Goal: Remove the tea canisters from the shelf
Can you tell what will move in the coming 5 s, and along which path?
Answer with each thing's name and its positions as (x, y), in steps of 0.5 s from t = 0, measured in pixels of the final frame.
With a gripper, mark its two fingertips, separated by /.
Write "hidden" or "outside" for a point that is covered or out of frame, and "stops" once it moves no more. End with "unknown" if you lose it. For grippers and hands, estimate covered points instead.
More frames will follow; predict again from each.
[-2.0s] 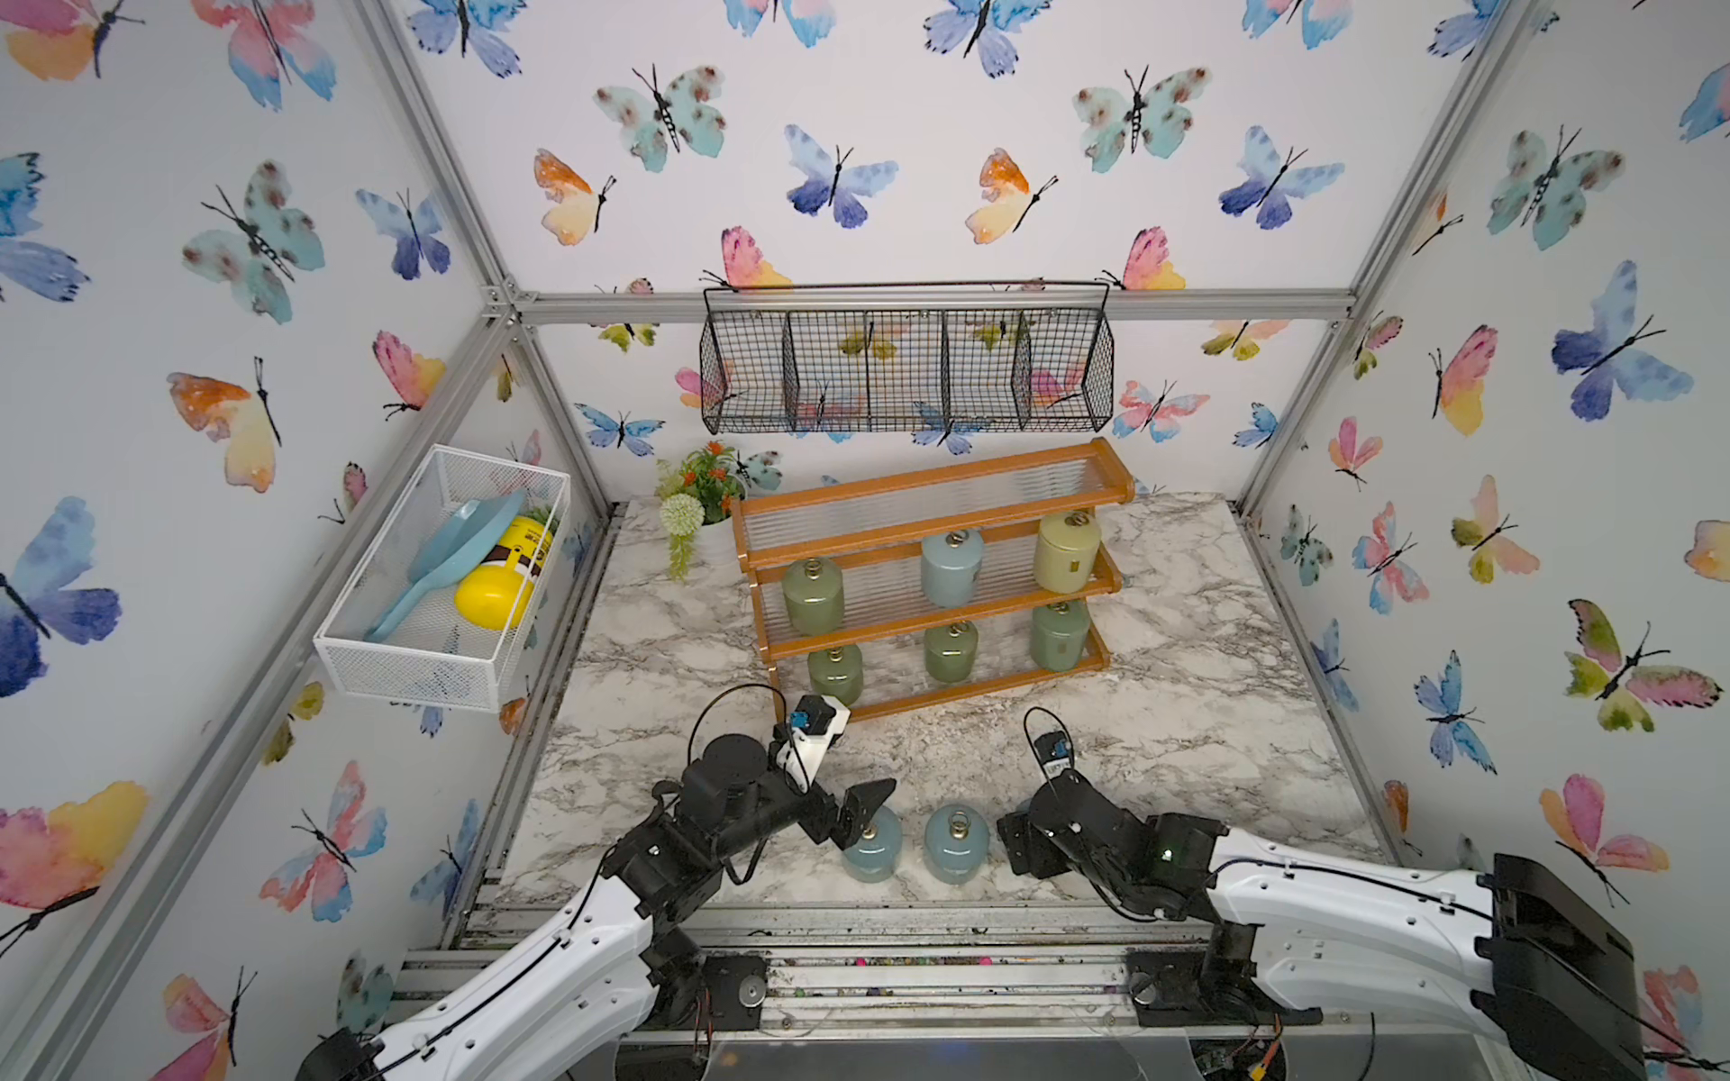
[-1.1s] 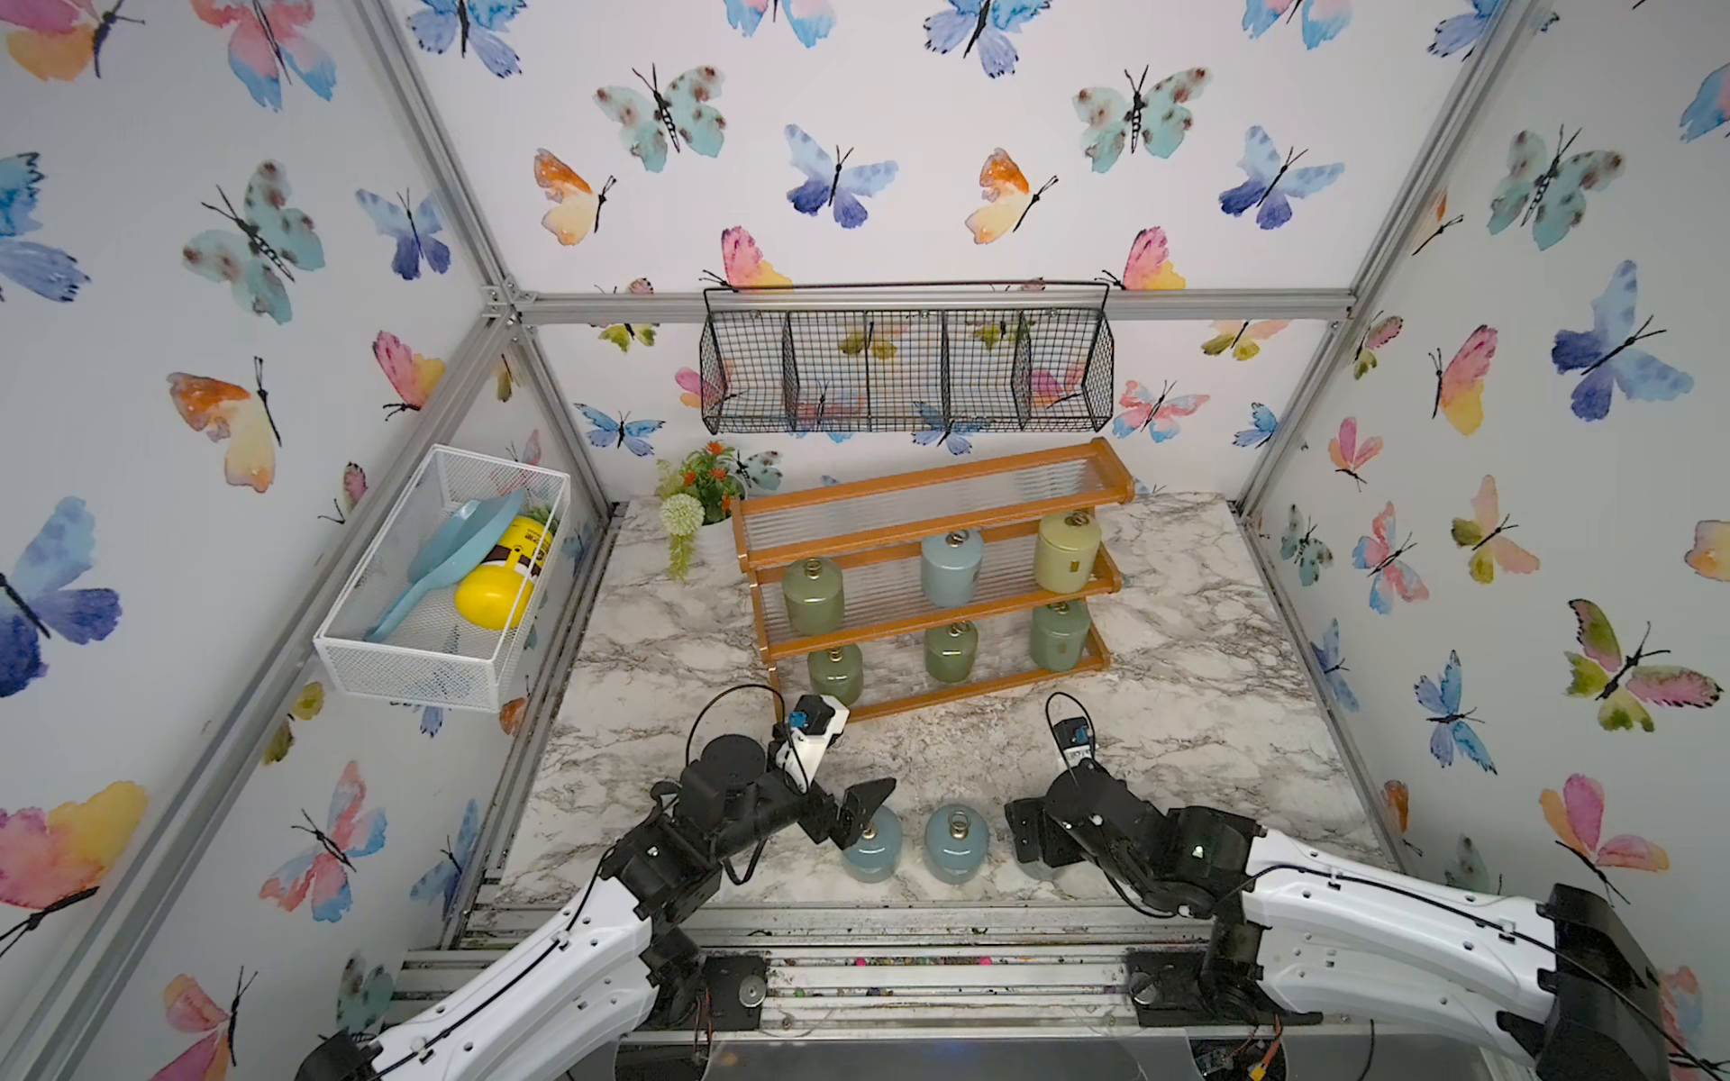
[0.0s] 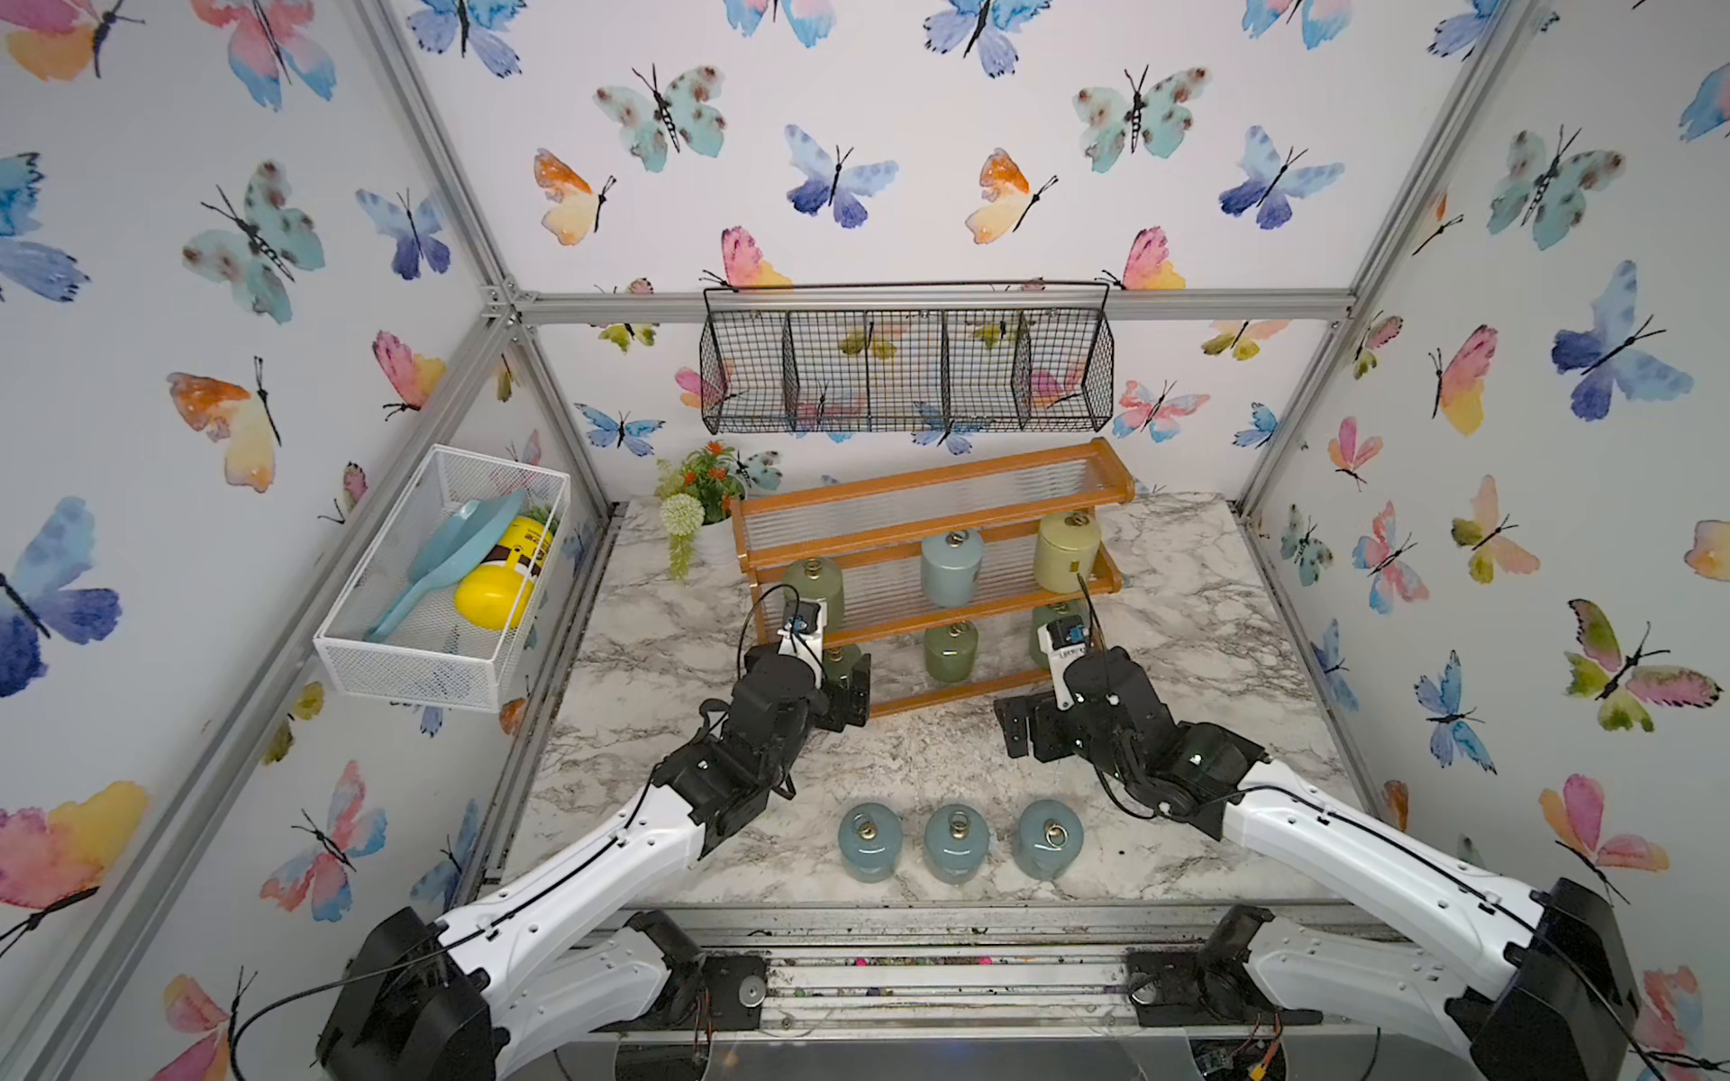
olive green tea canister: (814, 597) (814, 597) (814, 597) (814, 597) (814, 597) (814, 597) (814, 597) (819, 597) (825, 619) (807, 659) (792, 702)
robot's left gripper: (793, 644)/(867, 658) (783, 617)/(859, 624) (773, 597)/(849, 599) (771, 587)/(846, 589) (776, 580)/(849, 582) (778, 572)/(850, 574) (788, 569)/(848, 570) (794, 570)/(852, 574) (803, 587)/(859, 599) (789, 613)/(846, 627) (774, 665)/(831, 676)

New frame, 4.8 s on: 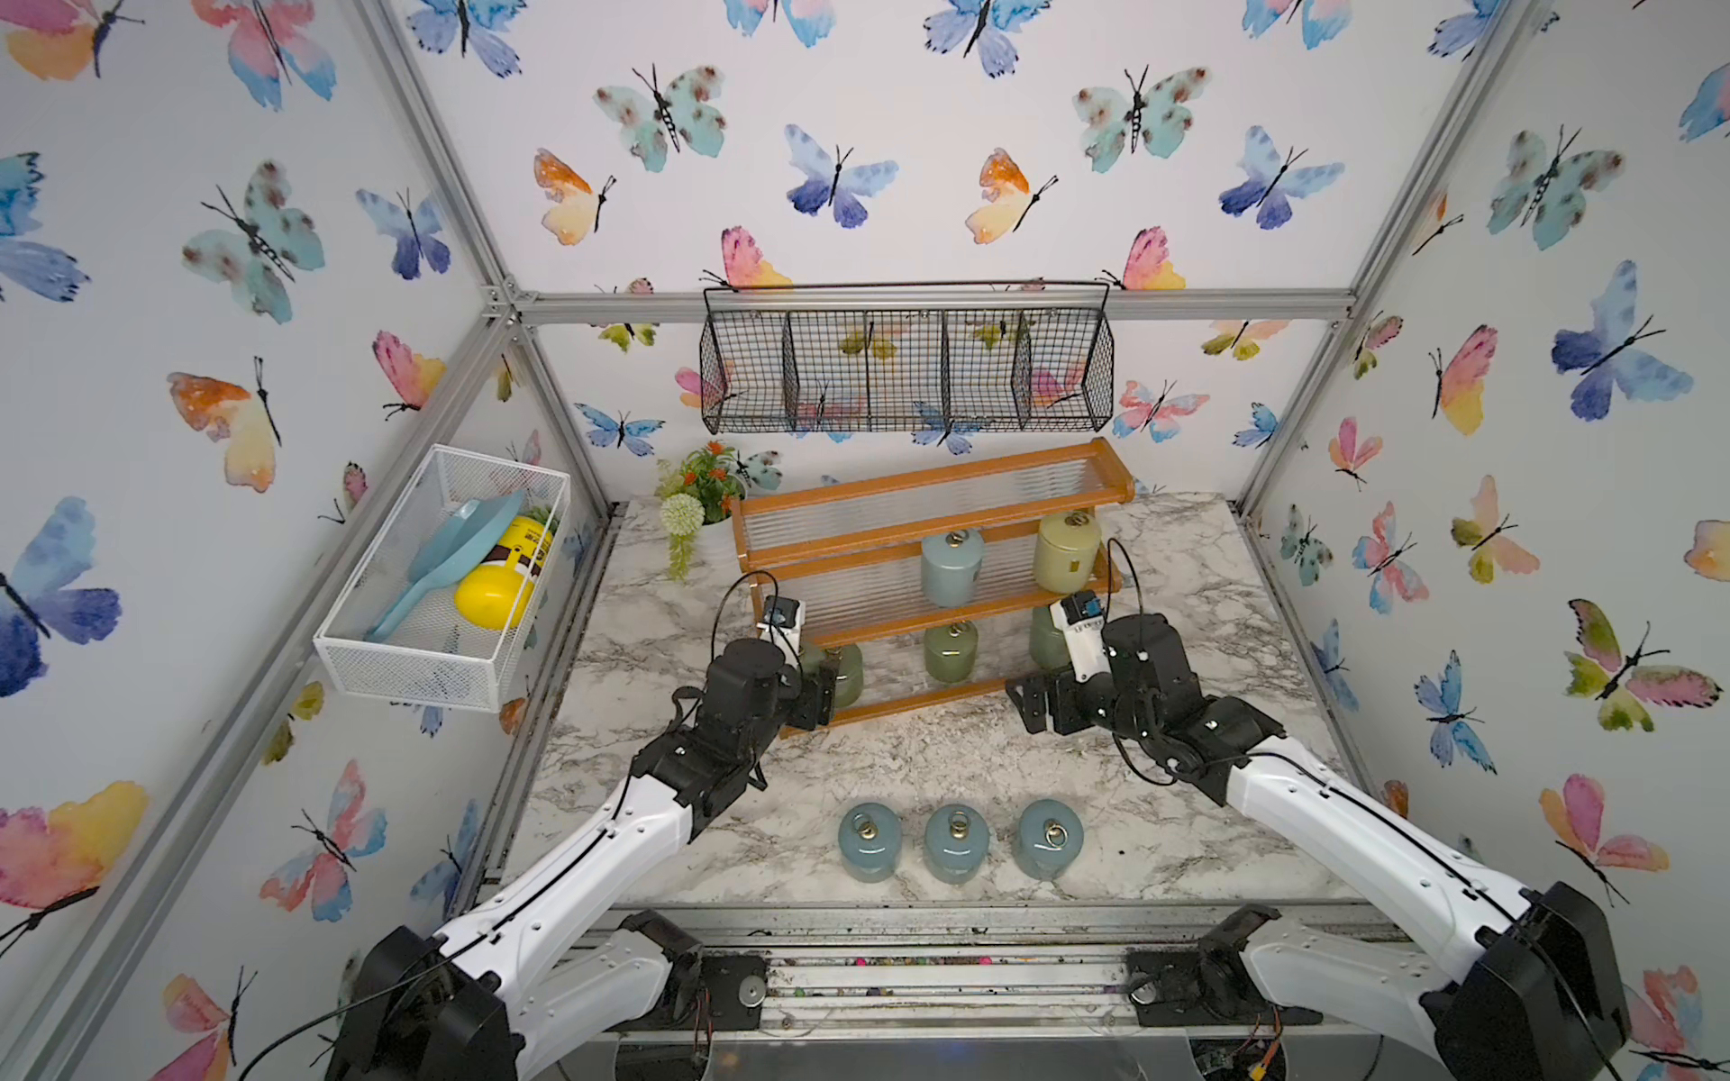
olive green tea canister: (795, 686) (787, 724) (787, 763) (784, 788) (786, 807) (787, 824) (787, 838) stops
robot's left gripper: (777, 649)/(835, 661) (772, 689)/(829, 699) (772, 733)/(828, 740) (764, 762)/(820, 764) (774, 777)/(831, 780) (771, 792)/(829, 792) stops

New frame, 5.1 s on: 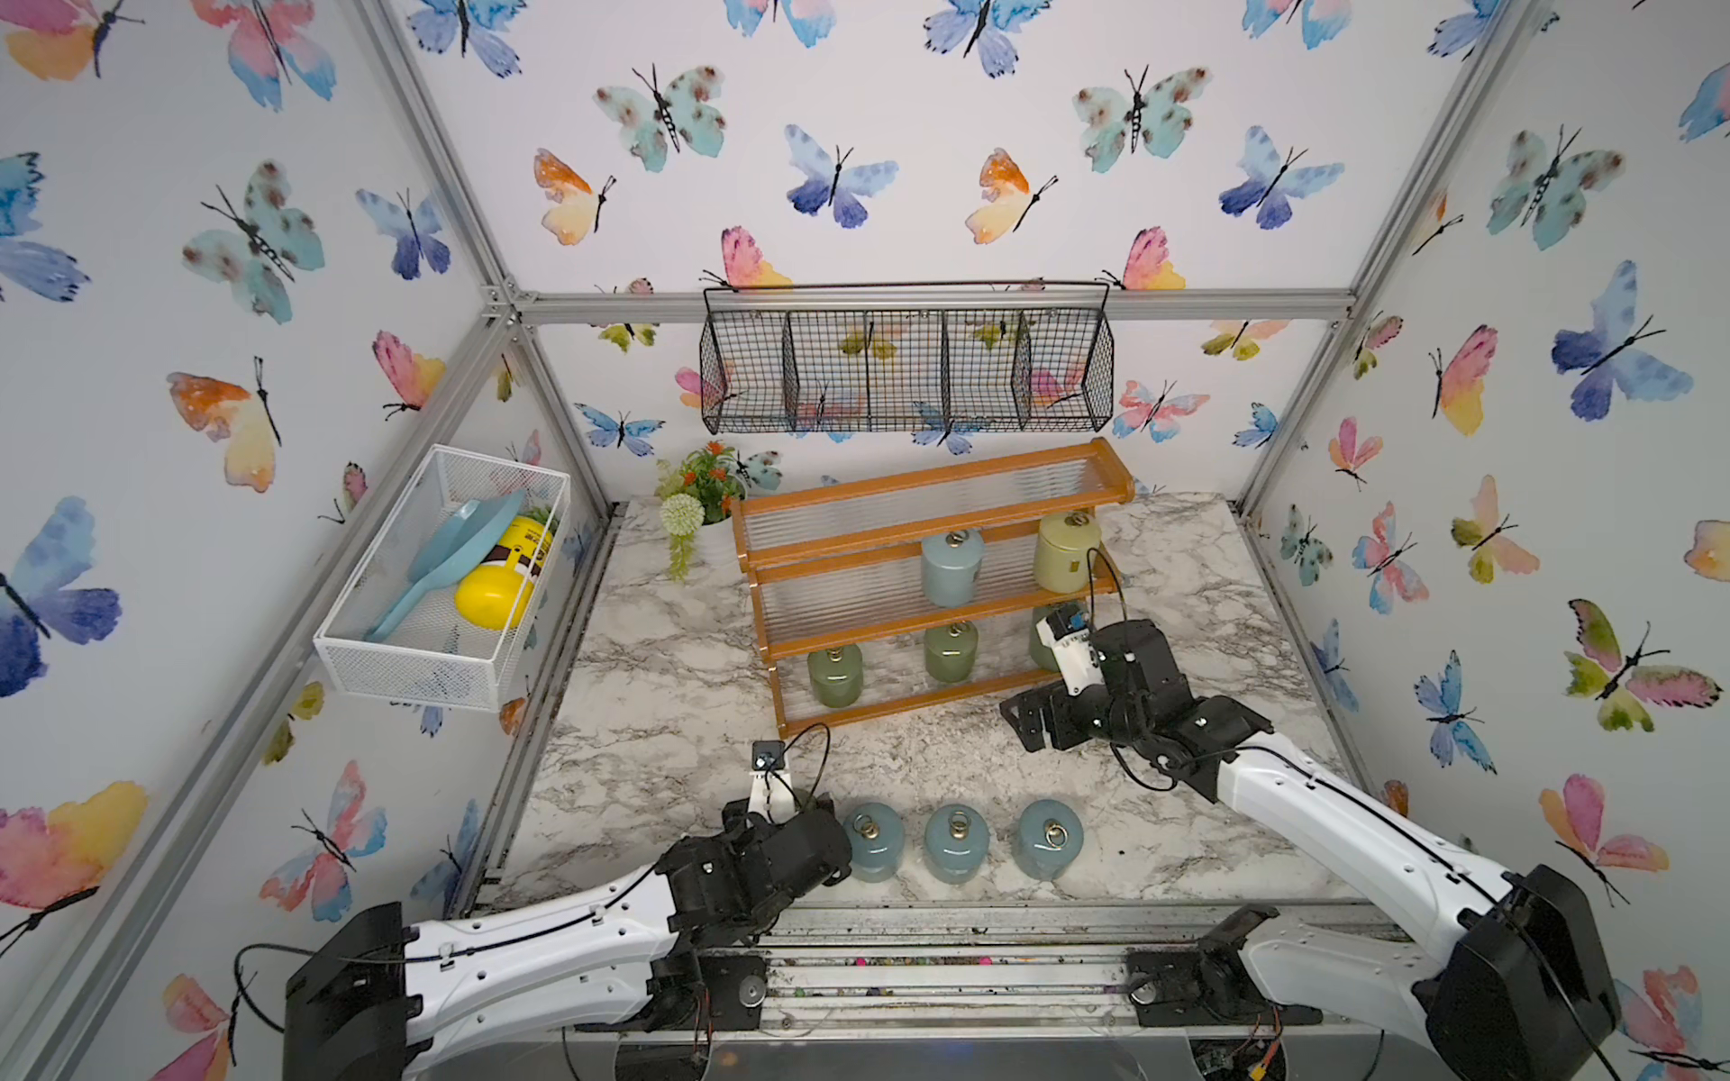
robot's left gripper: (764, 801)/(825, 799) (760, 807)/(819, 804) (772, 810)/(830, 807) (767, 818)/(826, 814) (762, 814)/(832, 810) (765, 757)/(844, 761) (762, 711)/(839, 724) (795, 683)/(864, 705) stops
robot's right gripper: (1002, 705)/(1060, 683) (1000, 706)/(1057, 683) (999, 706)/(1056, 683) (999, 707)/(1056, 684) (998, 709)/(1054, 686) (1002, 655)/(1062, 624) (1059, 589)/(1125, 562) (1048, 575)/(1108, 547) (1041, 548)/(1100, 520) (1034, 534)/(1091, 507) (1031, 533)/(1086, 506)

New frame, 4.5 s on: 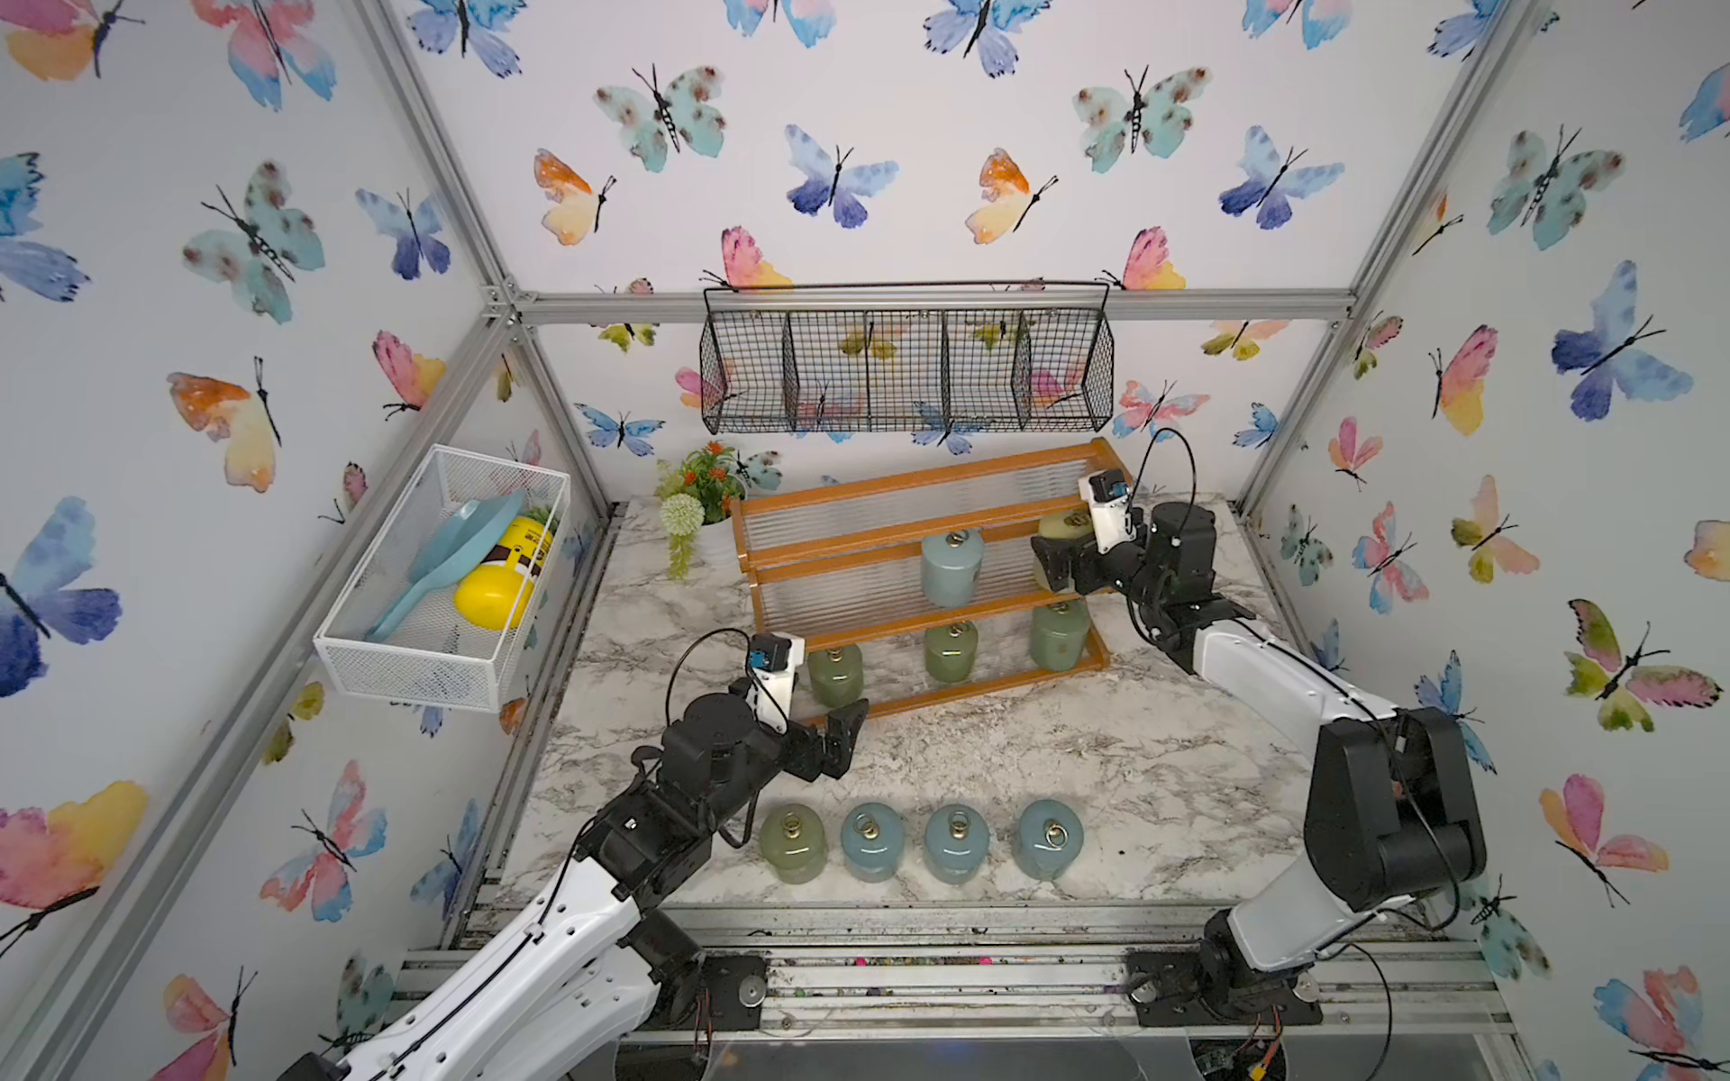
pale yellow tea canister: (1068, 551) (1070, 551) (1072, 551) (1081, 565) (1101, 632) (1111, 726) (1105, 770) (1105, 779) stops
robot's right gripper: (1034, 535)/(1091, 508) (1031, 533)/(1087, 505) (1033, 532)/(1082, 508) (1041, 543)/(1090, 521) (1071, 612)/(1124, 594) (1093, 694)/(1147, 692) (1063, 742)/(1120, 744) (1088, 740)/(1148, 752) (1085, 740)/(1147, 753) stops

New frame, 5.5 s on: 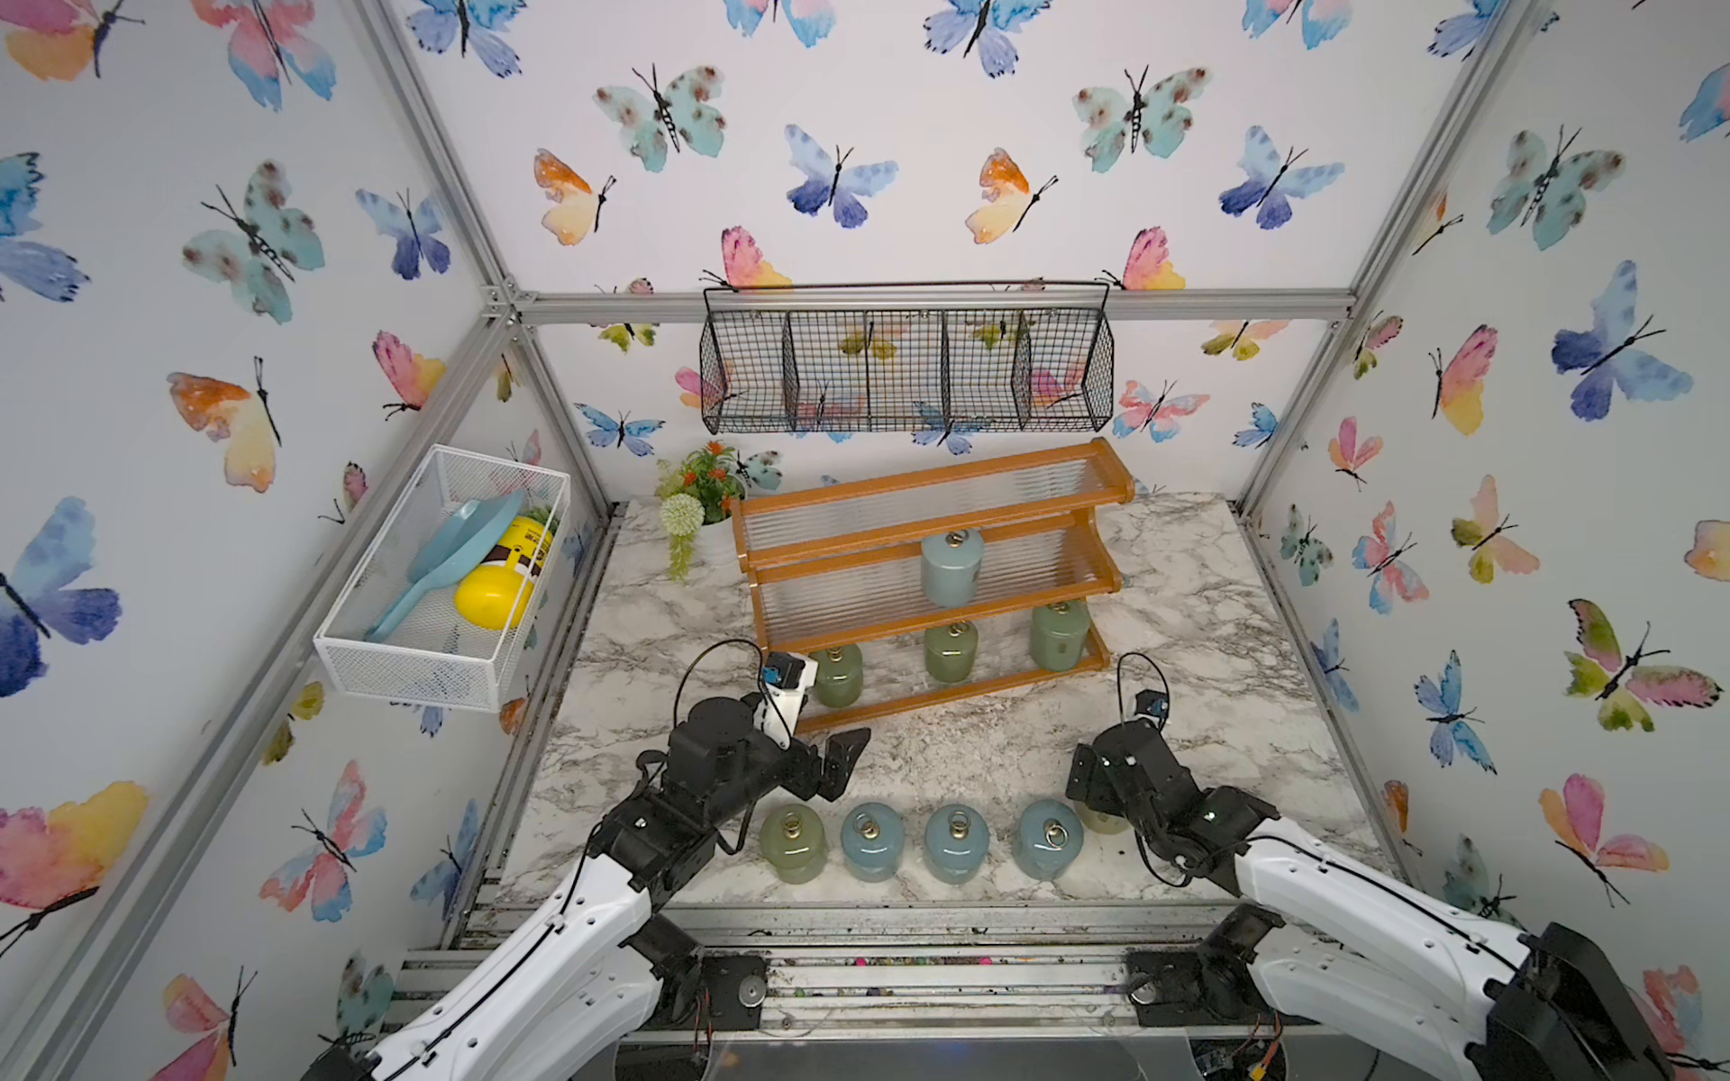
pale yellow tea canister: (1106, 792) (1103, 792) (1103, 792) (1105, 796) (1108, 802) (1111, 809) (1121, 819) stops
robot's right gripper: (1076, 752)/(1142, 768) (1065, 731)/(1133, 742) (1076, 733)/(1135, 739) (1070, 740)/(1121, 745) (1078, 761)/(1136, 770) (1074, 768)/(1139, 775) (1094, 790)/(1163, 801) (1095, 803)/(1159, 815) (1093, 804)/(1161, 817) (1082, 761)/(1158, 774) (1062, 670)/(1136, 672)

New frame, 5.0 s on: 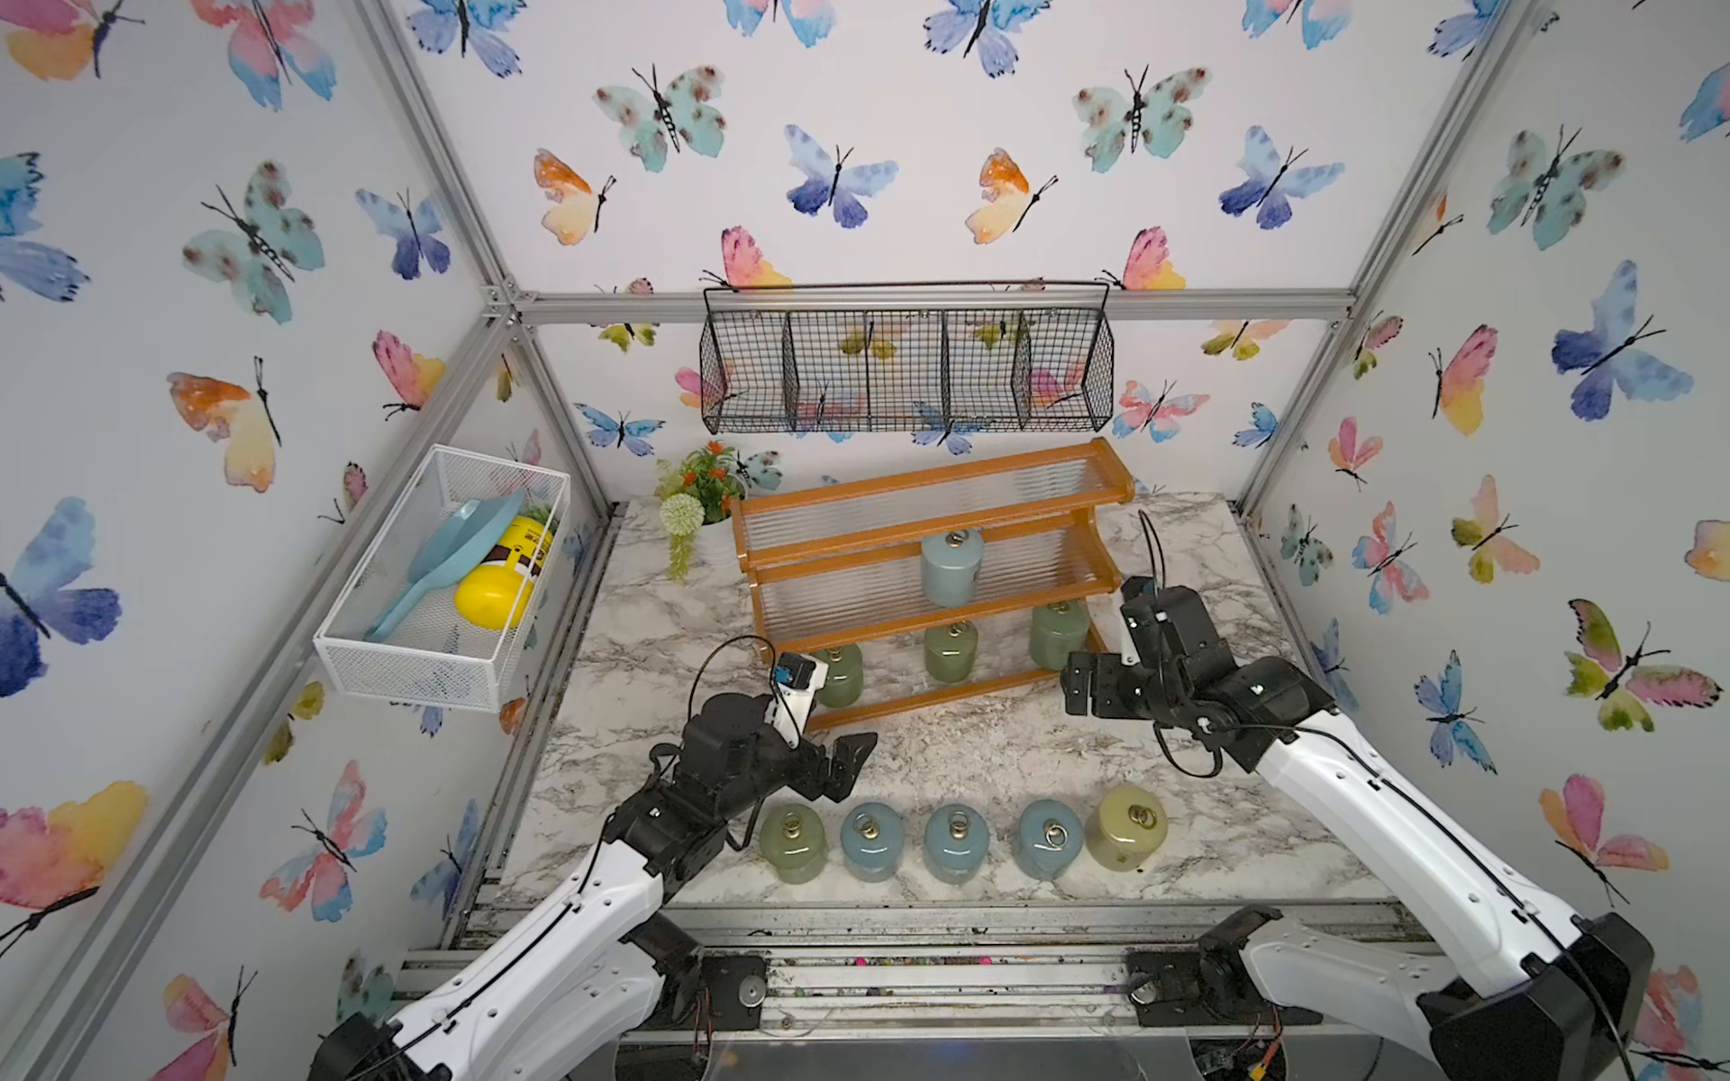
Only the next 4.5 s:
light blue tea canister: (951, 568) (951, 568) (951, 568) (951, 568) (951, 568) (951, 568) (953, 566) (947, 567) (962, 597) (966, 649)
robot's left gripper: (816, 705)/(875, 737) (849, 652)/(910, 685) (901, 598)/(969, 628) (915, 566)/(987, 581) (918, 554)/(990, 560) (915, 547)/(985, 553) (915, 536)/(981, 541) (923, 538)/(982, 546) (934, 562)/(991, 583) (953, 593)/(1006, 624)
robot's right gripper: (1063, 675)/(1137, 678) (1044, 639)/(1115, 633) (1052, 638)/(1122, 632) (1059, 642)/(1129, 635) (1063, 646)/(1133, 637) (1063, 652)/(1132, 642) stops

